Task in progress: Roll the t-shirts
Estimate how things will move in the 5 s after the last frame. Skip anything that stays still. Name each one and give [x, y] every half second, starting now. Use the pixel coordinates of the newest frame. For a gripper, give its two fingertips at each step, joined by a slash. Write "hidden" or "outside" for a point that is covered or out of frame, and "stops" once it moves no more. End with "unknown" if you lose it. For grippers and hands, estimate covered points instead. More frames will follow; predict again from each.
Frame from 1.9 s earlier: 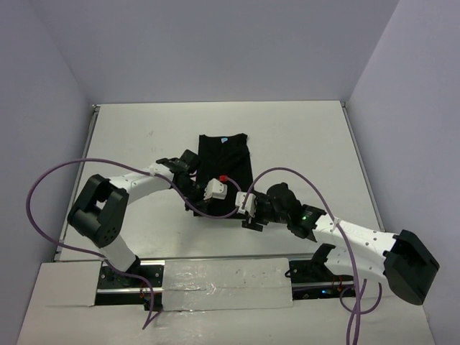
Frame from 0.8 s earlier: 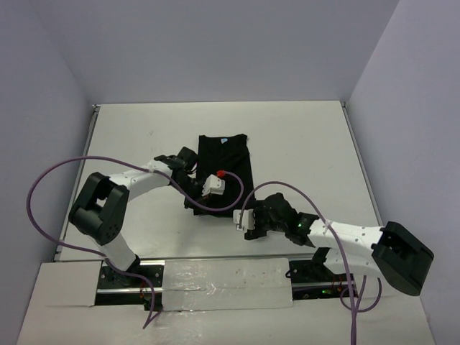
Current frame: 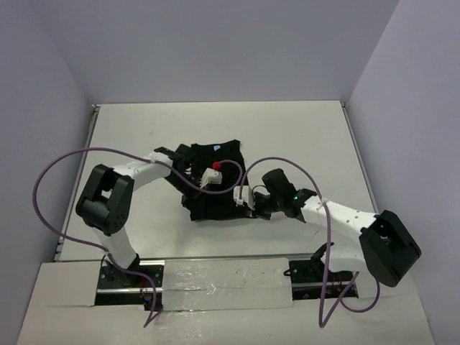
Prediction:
robot's left gripper: [204, 215]/[204, 215] [200, 214]/[200, 215] [195, 204]/[199, 213] [184, 175]/[189, 190] [199, 205]/[198, 207] [204, 201]/[203, 203] [201, 203]/[201, 204] [200, 203]/[200, 204] [200, 200]/[200, 203] [192, 191]/[192, 196] [186, 197]/[187, 203]
robot's right gripper: [247, 213]/[247, 213] [242, 211]/[242, 211] [240, 207]/[240, 207] [241, 205]/[241, 205] [241, 205]/[241, 205] [241, 205]/[241, 205] [242, 196]/[243, 187] [234, 207]/[234, 207] [230, 200]/[230, 200] stops

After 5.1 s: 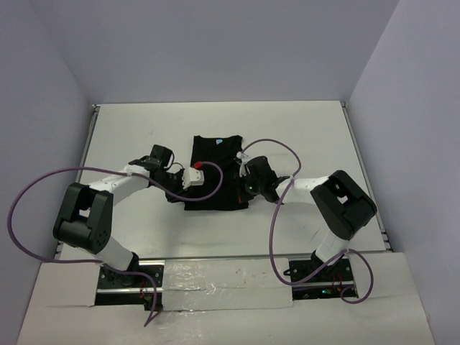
black t-shirt: [217, 175] [217, 175] [218, 174] [222, 174] [225, 179] [222, 187] [221, 190] [221, 190] [220, 188] [221, 186] [222, 184]
robot's left gripper: [187, 193]/[188, 200] [202, 201]/[199, 215] [201, 196]/[198, 212] [200, 199]/[200, 199] [203, 207]/[203, 207] [202, 209]/[202, 209] [202, 209]/[202, 209] [202, 209]/[202, 209] [202, 207]/[202, 207] [201, 200]/[201, 202] [201, 190]/[203, 195]
robot's right gripper: [230, 198]/[230, 198] [230, 198]/[230, 198] [230, 198]/[230, 198] [231, 198]/[231, 198] [238, 197]/[242, 190] [236, 227]/[236, 211] [235, 222]/[237, 210] [236, 218]/[237, 209] [238, 205]/[238, 205] [238, 204]/[238, 204] [241, 205]/[242, 199]

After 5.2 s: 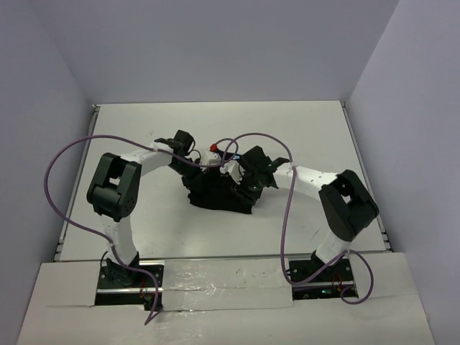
black t-shirt: [222, 183] [225, 181] [228, 180] [231, 180] [231, 178] [231, 177] [232, 176] [232, 176] [233, 177] [233, 183] [229, 200]
robot's left gripper: [203, 192]/[203, 193] [204, 193]/[204, 193] [207, 191]/[207, 191] [210, 193]/[212, 195] [208, 177]/[217, 188] [218, 155]/[225, 172] [212, 195]/[209, 217] [213, 188]/[211, 206] [213, 197]/[213, 197] [214, 202]/[214, 202] [209, 207]/[209, 207]
robot's right gripper: [243, 203]/[246, 195] [251, 177]/[269, 161] [241, 190]/[241, 190] [248, 191]/[248, 191] [252, 191]/[252, 191] [252, 191]/[252, 191] [252, 191]/[252, 191] [252, 191]/[252, 191] [251, 192]/[251, 192] [255, 184]/[255, 184] [243, 207]/[253, 197]

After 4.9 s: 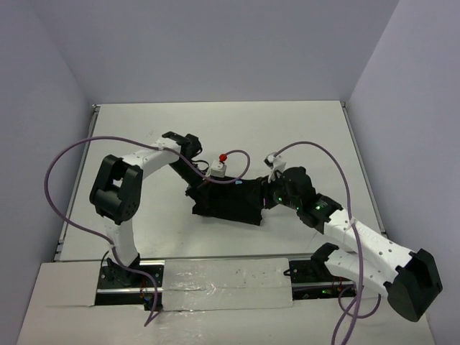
black t-shirt: [229, 200] [229, 199] [228, 201] [228, 203] [230, 198] [230, 193] [231, 193] [229, 192] stops
robot's left gripper: [209, 207]/[209, 207] [210, 206]/[210, 206] [208, 207]/[208, 207] [209, 206]/[209, 208] [209, 196]/[210, 201] [209, 196]/[211, 200] [209, 196]/[211, 200] [206, 192]/[210, 199] [198, 182]/[205, 198] [186, 176]/[196, 192] [201, 164]/[205, 185]
robot's right gripper: [246, 198]/[255, 193] [246, 219]/[252, 203] [249, 217]/[249, 217] [252, 212]/[252, 212] [251, 209]/[253, 205] [258, 187]/[265, 181] [246, 197]/[246, 197] stops

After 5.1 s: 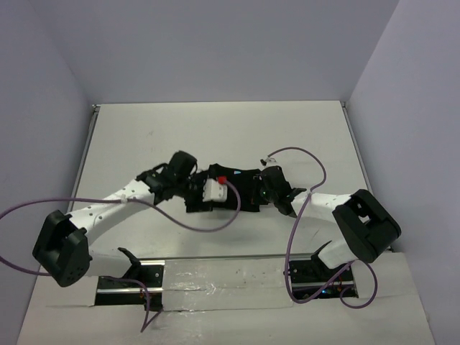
black t-shirt: [229, 190] [230, 190] [231, 189] [231, 200] [227, 217] [224, 217] [224, 217] [226, 217] [222, 218] stops
robot's left gripper: [209, 185]/[208, 207] [207, 192]/[204, 214] [209, 198]/[209, 198] [207, 202]/[207, 202] [204, 214]/[204, 214] stops
robot's right gripper: [249, 196]/[249, 196] [249, 196]/[249, 196] [248, 197]/[248, 197] [244, 192]/[253, 185] [240, 225]/[242, 210] [229, 234]/[234, 219] [242, 223]/[250, 208] [245, 234]/[249, 217] [234, 241]/[235, 223] [232, 240]/[234, 222] [238, 226]/[238, 226]

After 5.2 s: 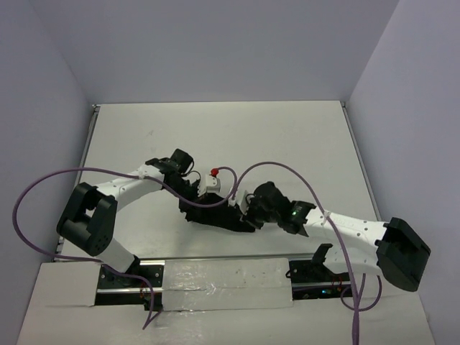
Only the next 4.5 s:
black t-shirt: [219, 214] [224, 213] [227, 208] [227, 206] [227, 204] [226, 201] [220, 195] stops
robot's left gripper: [202, 215]/[202, 215] [204, 215]/[204, 216] [206, 206]/[207, 206] [206, 204]/[207, 205] [205, 199]/[209, 202] [195, 187]/[207, 193] [183, 180]/[195, 185] [183, 169]/[195, 173] [183, 181]/[195, 182] [192, 188]/[192, 188]
robot's right gripper: [241, 218]/[241, 218] [244, 205]/[244, 205] [248, 204]/[251, 200] [253, 181]/[258, 177] [244, 202]/[244, 202] [250, 198]/[250, 198] [250, 191]/[250, 191] [253, 187]/[255, 187] [244, 191]/[251, 193] [246, 195]/[246, 195]

